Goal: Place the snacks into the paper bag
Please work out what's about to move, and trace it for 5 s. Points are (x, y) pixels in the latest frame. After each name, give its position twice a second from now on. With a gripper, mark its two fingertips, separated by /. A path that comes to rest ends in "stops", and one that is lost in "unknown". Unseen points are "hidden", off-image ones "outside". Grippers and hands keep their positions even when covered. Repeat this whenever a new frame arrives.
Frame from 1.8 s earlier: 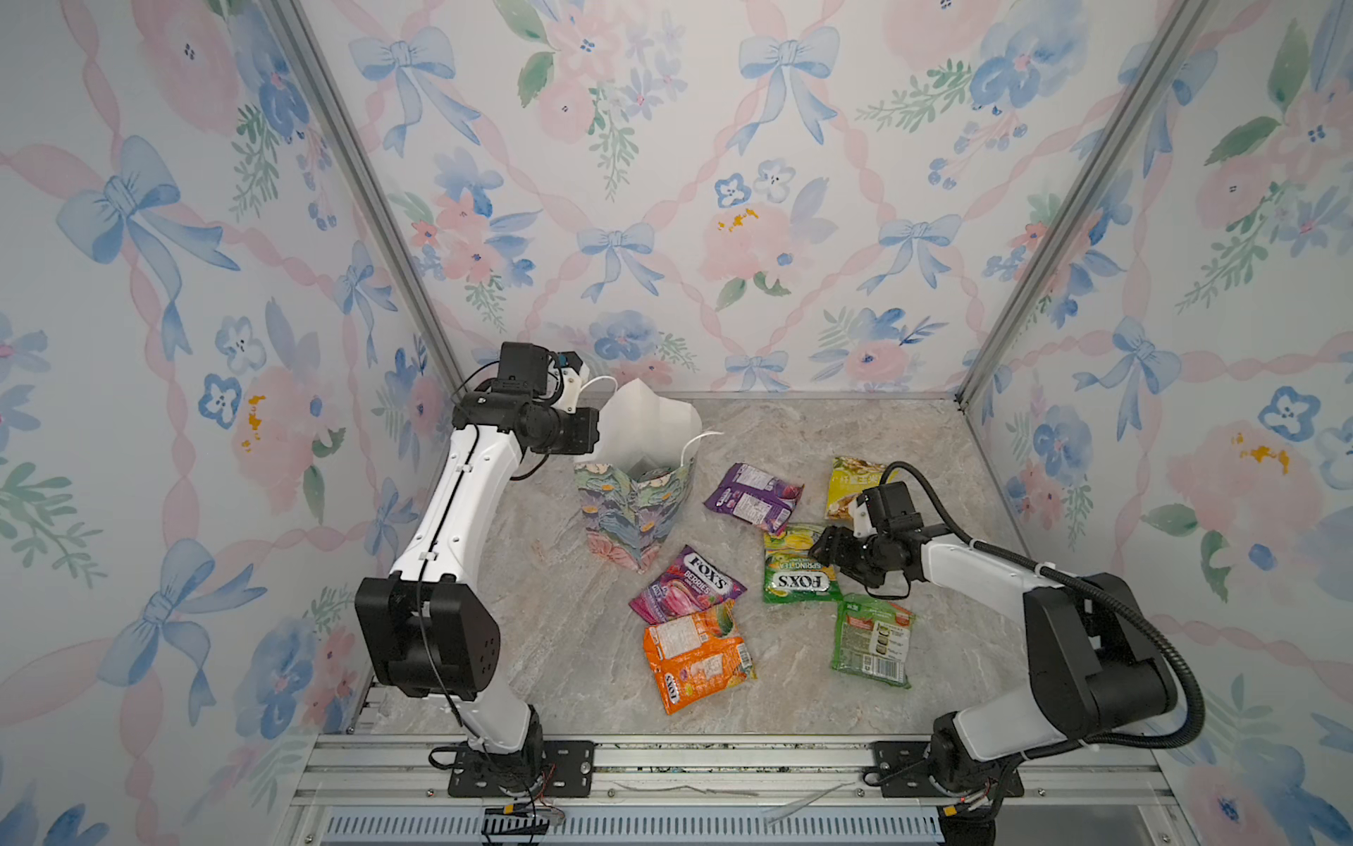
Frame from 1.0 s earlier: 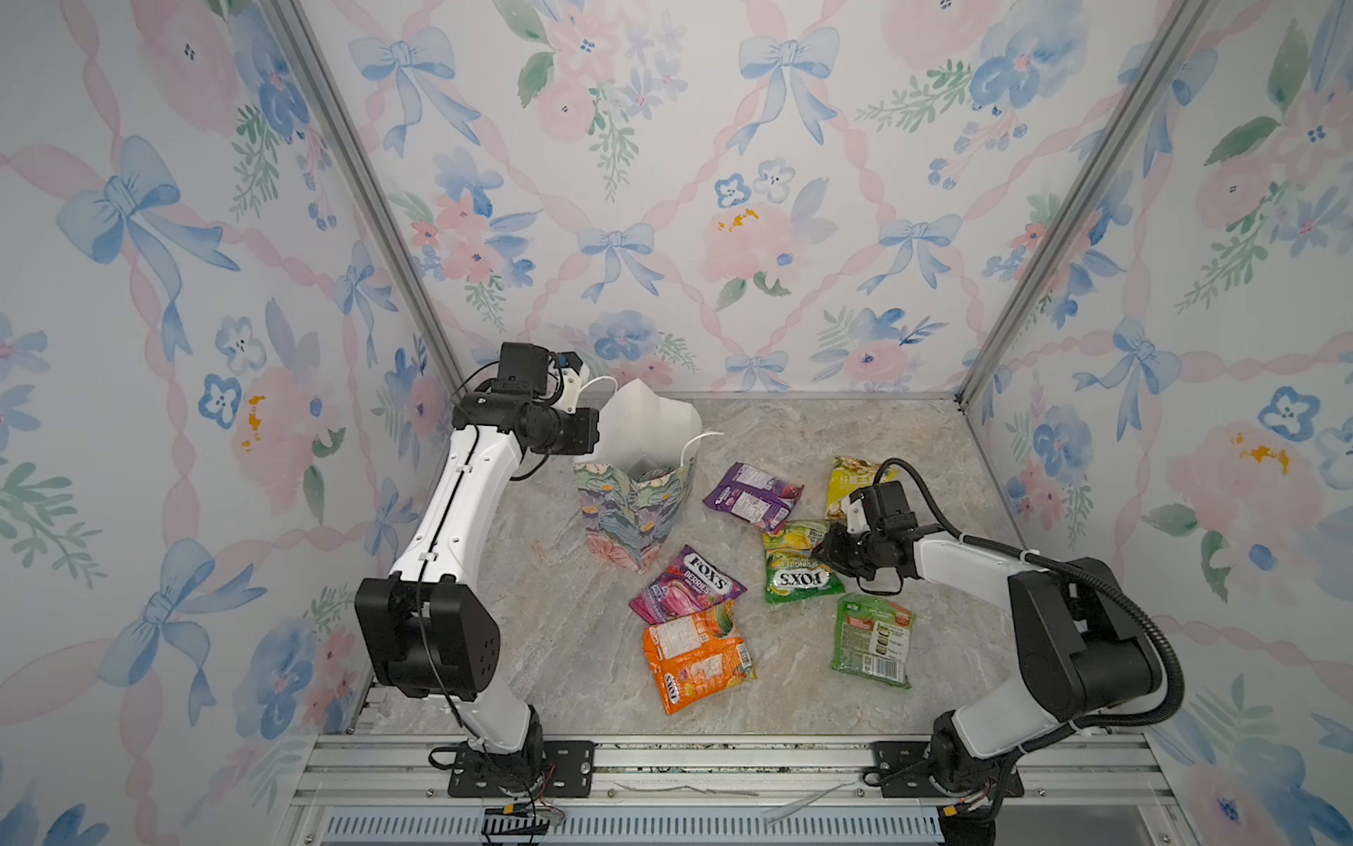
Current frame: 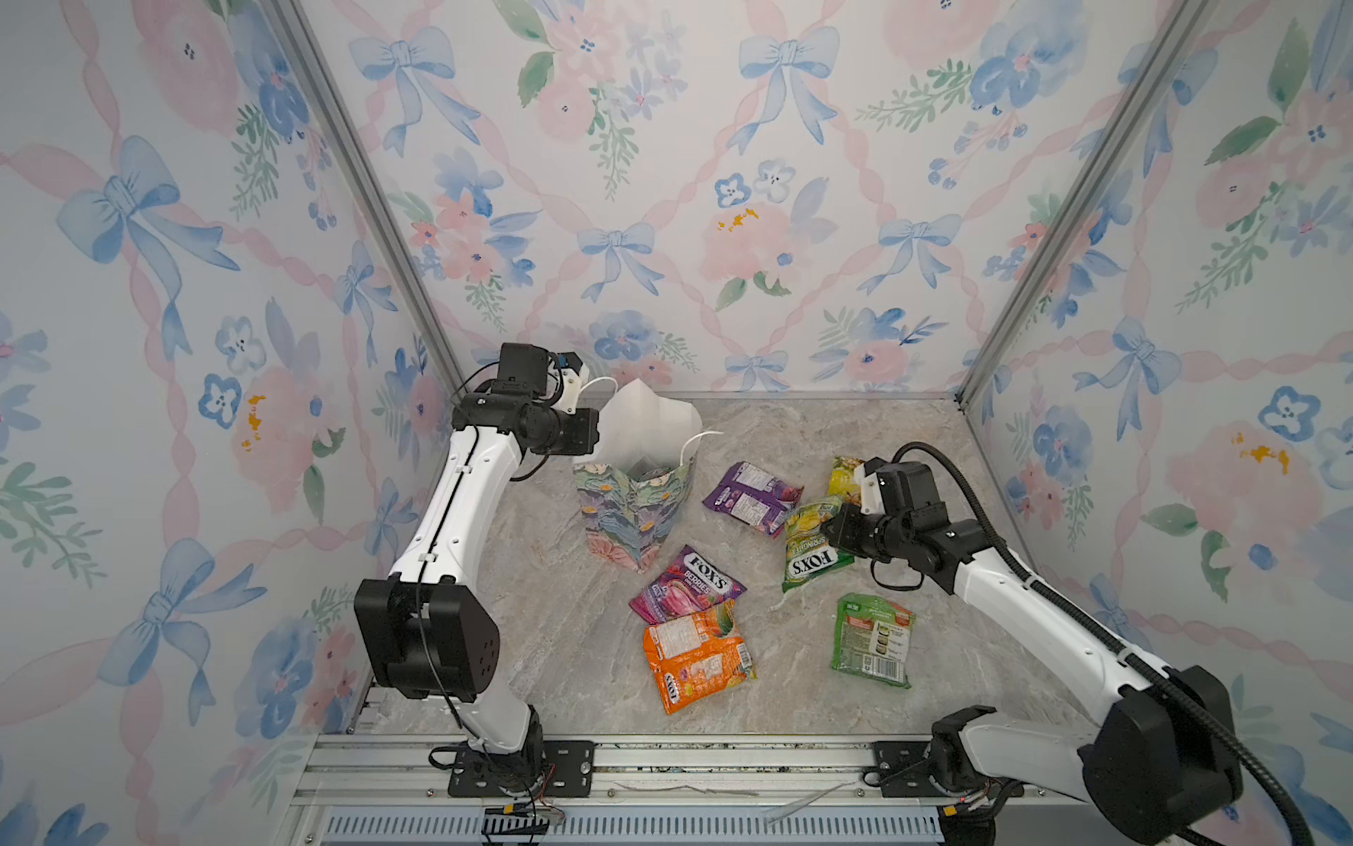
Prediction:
green and yellow Fox's candy packet: (818, 544) (818, 501) (774, 417) (716, 348) (658, 390) (651, 413) (655, 425) (648, 431) (646, 440) (651, 463) (651, 467)
robot's right gripper: (822, 529)/(825, 530) (823, 490)/(826, 491) (784, 406)/(787, 407) (730, 327)/(734, 327) (657, 371)/(661, 371) (667, 403)/(671, 403) (662, 409)/(665, 410) (656, 416)/(660, 418) (648, 420)/(652, 421) (635, 415)/(657, 423) (623, 395)/(671, 401)

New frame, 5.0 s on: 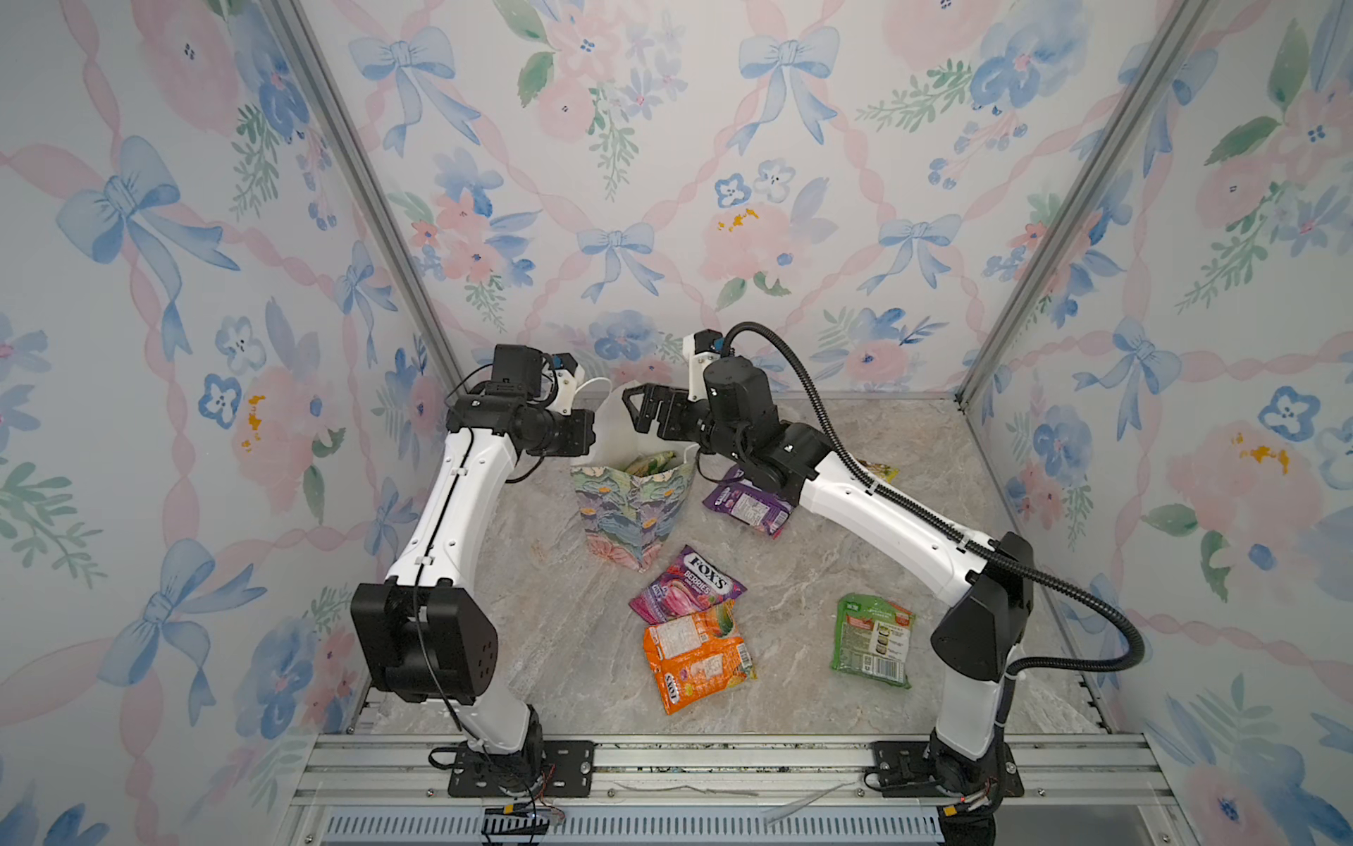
orange candy packet: (698, 656) (698, 656) (698, 656) (698, 656) (700, 656) (716, 631) stops
robot's right gripper: (623, 395)/(671, 401) (705, 437)/(757, 431) (722, 613)/(768, 606) (719, 644)/(747, 640) (730, 641)/(736, 639) (736, 597)/(739, 594) (731, 573)/(756, 552) (765, 604)/(808, 614) (756, 624)/(790, 647) (745, 628)/(770, 648) (748, 632)/(756, 639)

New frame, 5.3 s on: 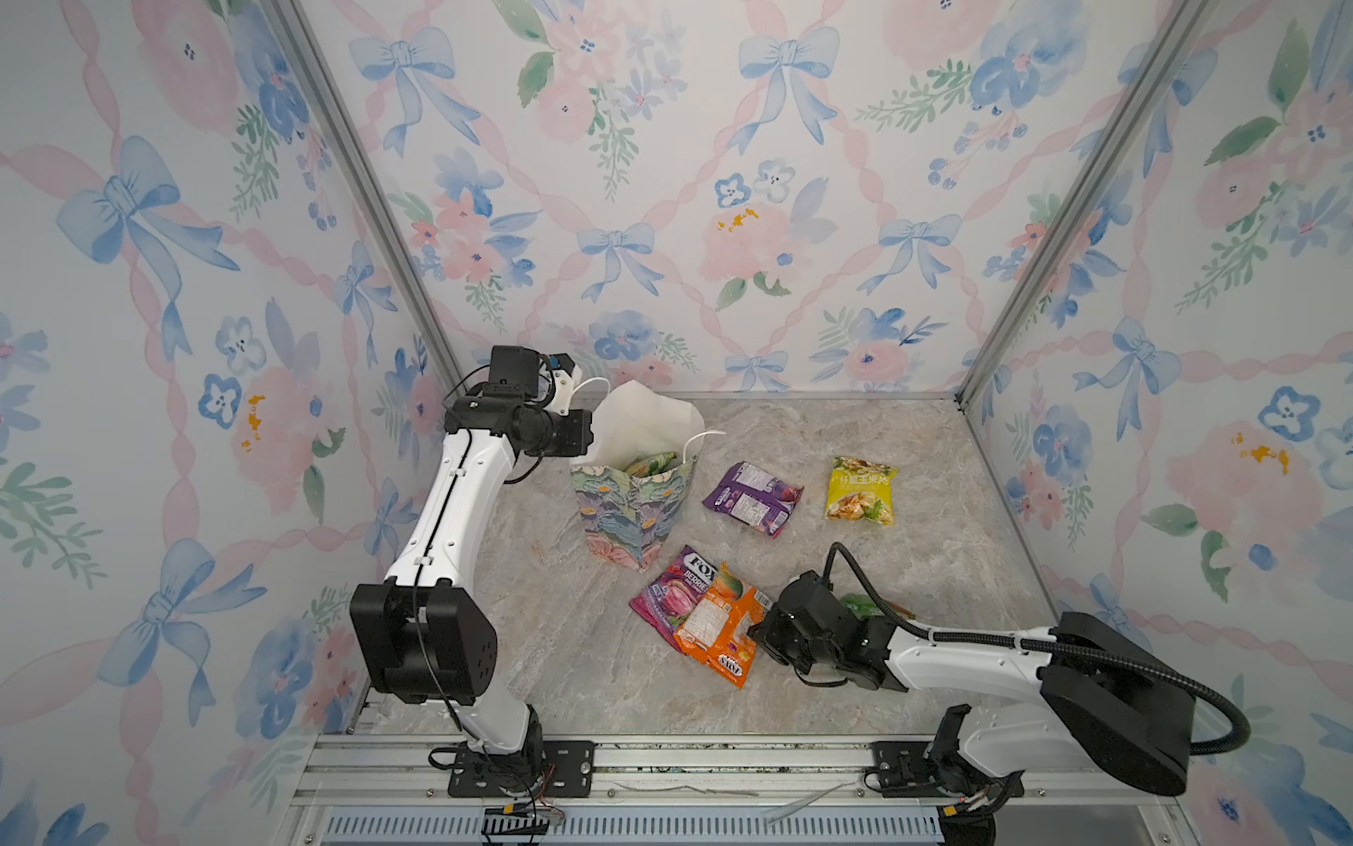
orange candy packet: (723, 628) (727, 605) (778, 552) (758, 474) (738, 397) (719, 319) (697, 352) (675, 384) (649, 400) (651, 419) (651, 429)
robot's right gripper: (751, 632)/(754, 635) (753, 601)/(756, 603) (787, 543)/(790, 545) (790, 429)/(793, 431) (773, 353)/(776, 354) (717, 318)/(720, 319) (667, 381)/(671, 381) (672, 399)/(676, 400) (649, 391)/(652, 392) (648, 407)/(651, 408) (651, 420)/(654, 420)

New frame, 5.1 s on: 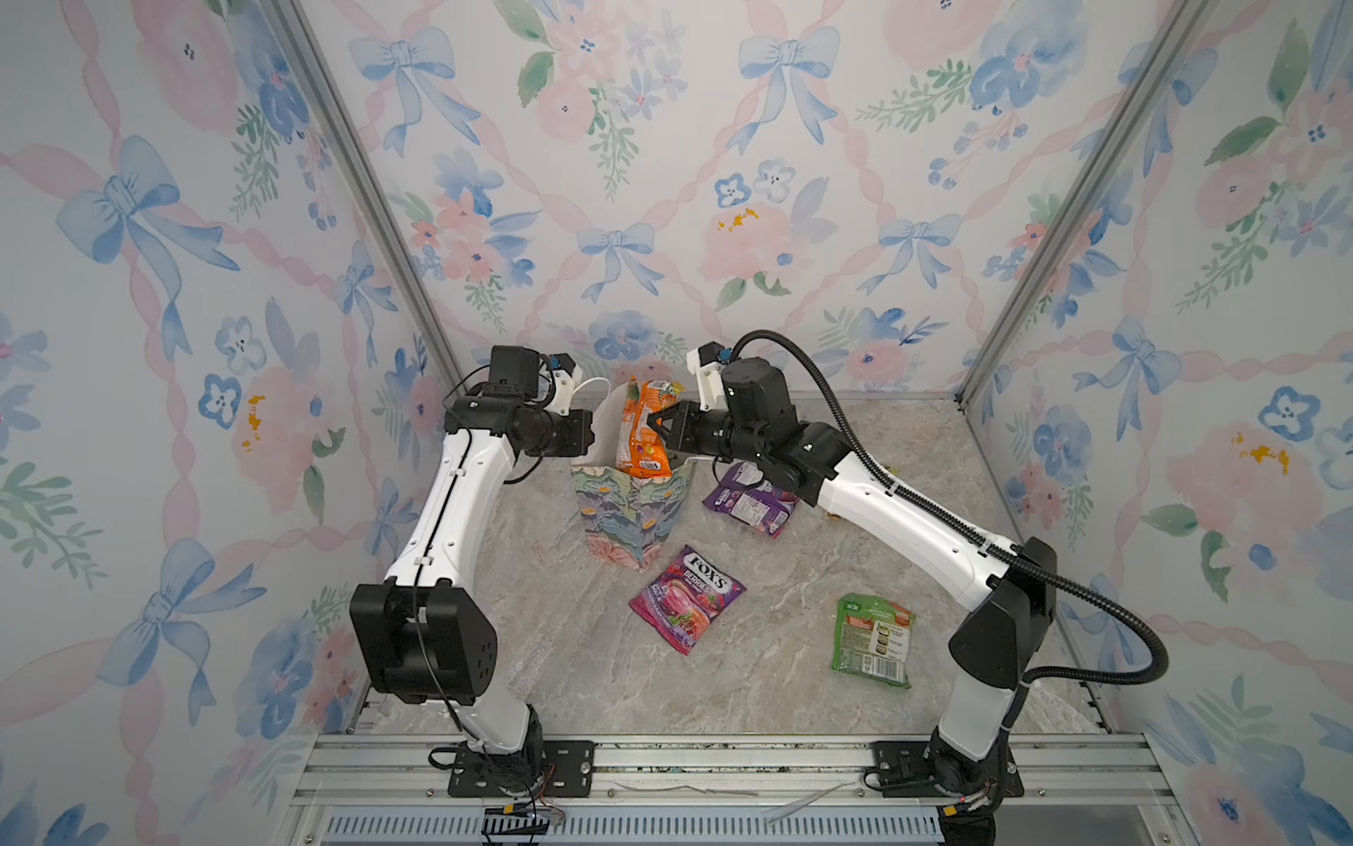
orange candy packet: (651, 431) (636, 434) (640, 442) (649, 446) (645, 467) stops
robot's right gripper: (648, 420)/(652, 421) (628, 423)/(632, 423) (638, 441)/(642, 441) (647, 446)/(651, 447) (634, 437)/(662, 444) (653, 399)/(696, 405) (745, 470)/(791, 478) (782, 527)/(826, 547) (788, 503)/(810, 514) (782, 500)/(791, 506) (778, 521)/(780, 523)

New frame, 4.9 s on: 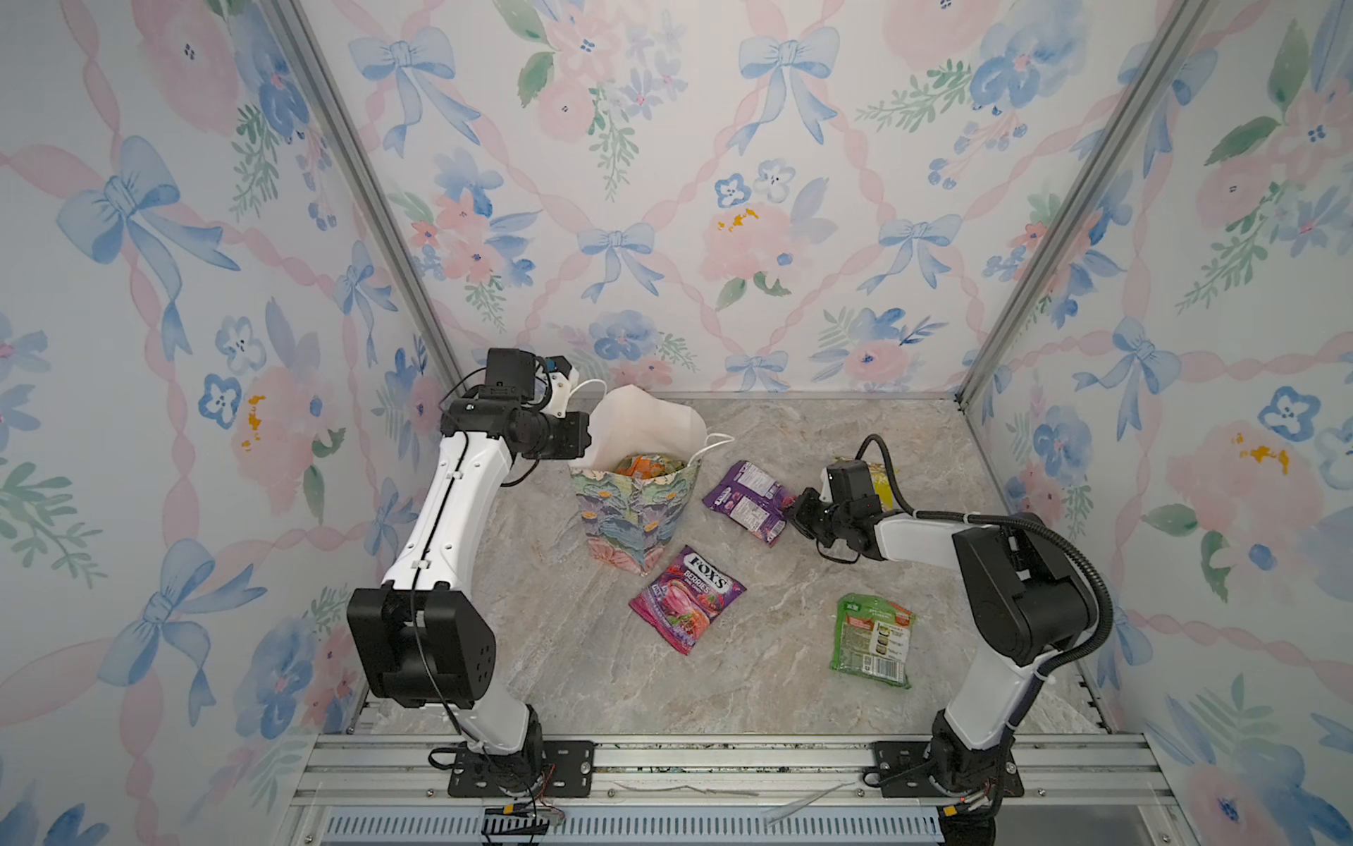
purple snack packet with white label: (751, 501) (745, 506) (739, 511) (736, 514) (736, 512) (744, 508) (761, 472) (774, 389) (714, 360) (661, 387) (637, 422)
robot's right gripper: (783, 513)/(784, 515) (725, 539)/(749, 557) (774, 500)/(800, 510) (755, 513)/(778, 519) (754, 520)/(767, 524) (757, 520)/(758, 520) (772, 472)/(774, 472) (779, 389)/(781, 390) (726, 340)/(727, 340) (653, 394)/(655, 393) (636, 413)/(638, 412)

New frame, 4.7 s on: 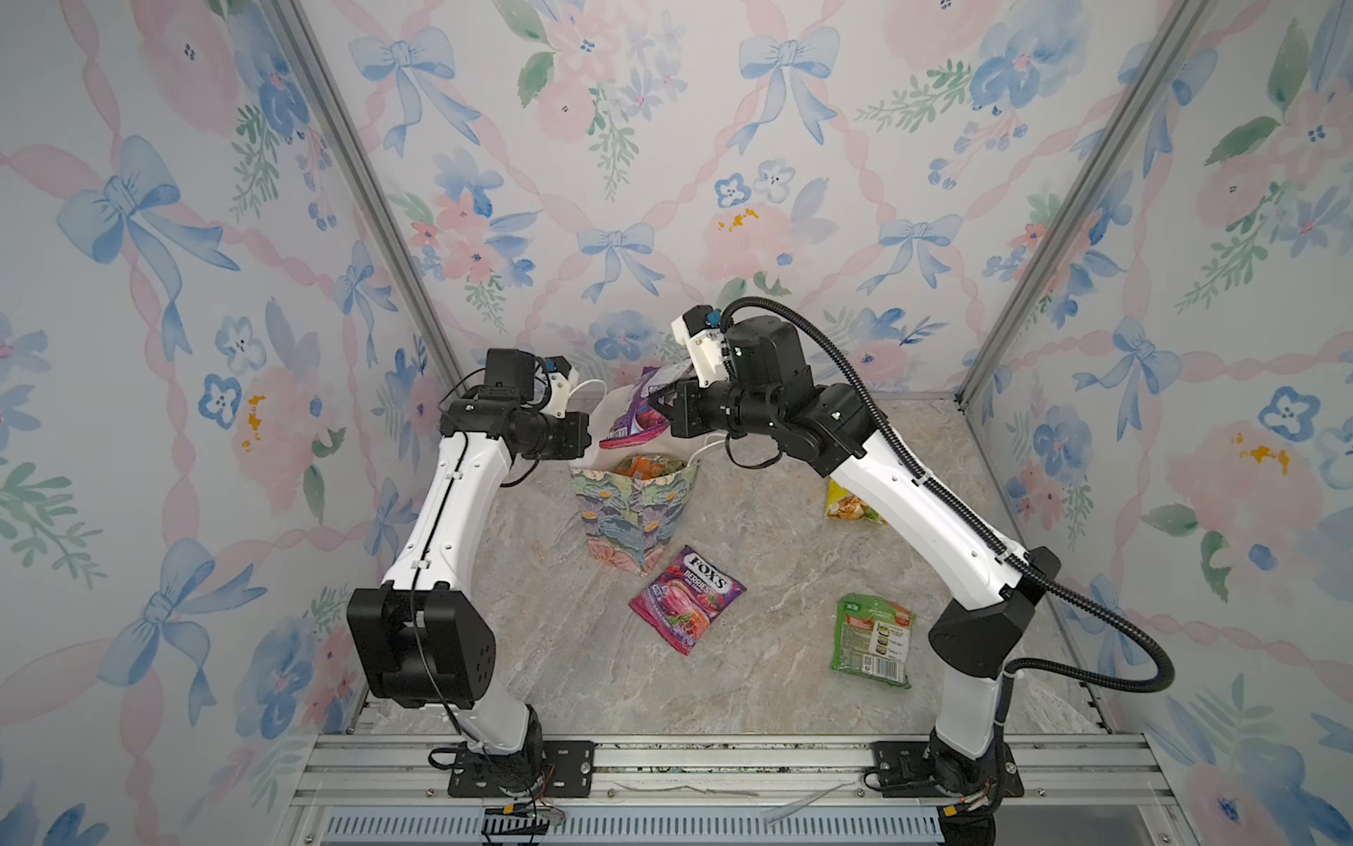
purple snack packet with white label: (647, 408) (630, 431) (627, 433) (630, 448) (636, 459) stops
pink and purple Fox's candy packet: (687, 599) (687, 599) (687, 599) (687, 599) (687, 599) (687, 599) (687, 599) (685, 599) (680, 598) (679, 596) (661, 606)
robot's right gripper: (649, 400)/(651, 399) (631, 416)/(633, 416) (628, 417)/(629, 416) (627, 430)/(629, 429) (616, 422)/(658, 412) (694, 452)/(745, 442) (727, 583)/(778, 588) (696, 594)/(737, 609) (692, 580)/(721, 594) (700, 549)/(730, 558) (695, 590)/(728, 604)

